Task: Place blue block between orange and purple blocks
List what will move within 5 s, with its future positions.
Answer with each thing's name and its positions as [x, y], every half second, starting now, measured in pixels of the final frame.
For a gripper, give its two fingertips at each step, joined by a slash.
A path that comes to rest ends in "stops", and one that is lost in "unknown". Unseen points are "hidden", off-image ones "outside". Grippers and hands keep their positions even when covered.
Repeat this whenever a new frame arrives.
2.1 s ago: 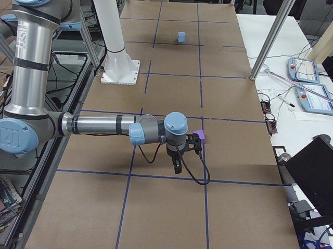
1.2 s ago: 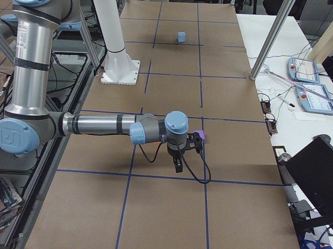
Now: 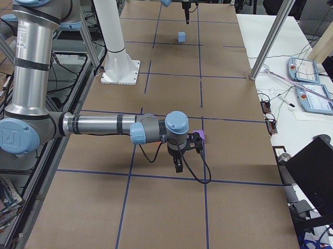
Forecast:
light blue block: [182, 37] [182, 37] [182, 37] [183, 42] [184, 47] [185, 54] [182, 63] [181, 71] stops
robot's left gripper: [186, 20]/[187, 25] [183, 28]/[184, 32] [181, 34]/[182, 39] [182, 37]/[182, 42] [188, 43]/[187, 45] [185, 57]/[185, 61] [183, 71]/[183, 75] [184, 67]/[185, 73] [191, 42]/[191, 48] [195, 16]/[193, 21] outside/[187, 3]
robot's right gripper: [175, 153]/[178, 170] [175, 153]/[178, 170] [175, 153]/[178, 170] [175, 153]/[178, 170] [175, 153]/[178, 170] [175, 153]/[178, 170] [175, 153]/[178, 170] [175, 153]/[179, 170] [179, 148]/[183, 165] [190, 129]/[196, 145] [199, 98]/[203, 112]

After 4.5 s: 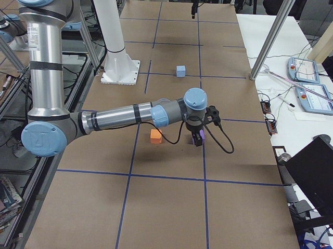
light blue block: [181, 71] [181, 71] [181, 71] [181, 71] [181, 71] [181, 71] [184, 73] [186, 74] [185, 88] [181, 110] [178, 131]
robot's left gripper: [195, 14]/[193, 20] outside/[186, 2] outside stops
robot's right gripper: [191, 128]/[197, 144] [200, 96]/[203, 110] [194, 73]/[196, 84] [189, 61]/[190, 70] [183, 64]/[184, 72] [182, 66]/[183, 73] [182, 69]/[182, 76] [185, 71]/[186, 75] [189, 83]/[189, 88] [184, 112]/[185, 118] [180, 129]/[180, 136]

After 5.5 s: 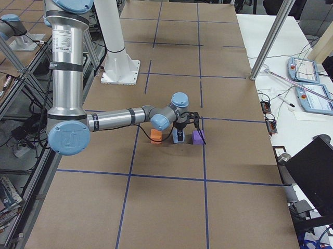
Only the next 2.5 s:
robot's right gripper: [180, 130]/[180, 141] [185, 127]/[186, 141] [186, 144]/[190, 160] [177, 156]/[179, 174] stops

